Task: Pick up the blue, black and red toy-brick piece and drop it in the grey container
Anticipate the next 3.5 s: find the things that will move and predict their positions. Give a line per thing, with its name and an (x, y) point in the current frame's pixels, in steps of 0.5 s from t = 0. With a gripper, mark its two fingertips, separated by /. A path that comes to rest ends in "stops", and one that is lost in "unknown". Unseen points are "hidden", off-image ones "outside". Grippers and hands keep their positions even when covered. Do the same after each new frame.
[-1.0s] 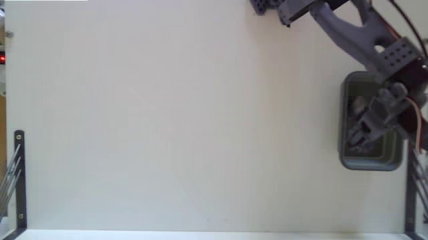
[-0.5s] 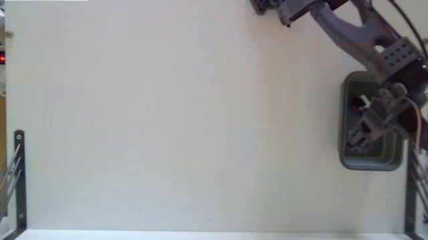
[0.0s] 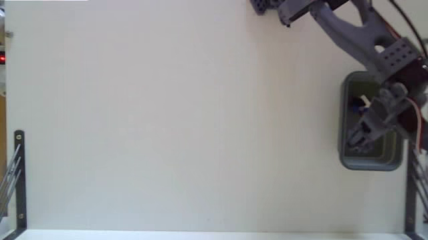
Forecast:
gripper: (404, 132)/(363, 81) (394, 135)/(356, 82) (370, 133)/(340, 78) (338, 127)/(319, 70) (312, 116)/(303, 59) (296, 106)/(294, 52) (293, 104)/(293, 50) (293, 104)/(293, 50)

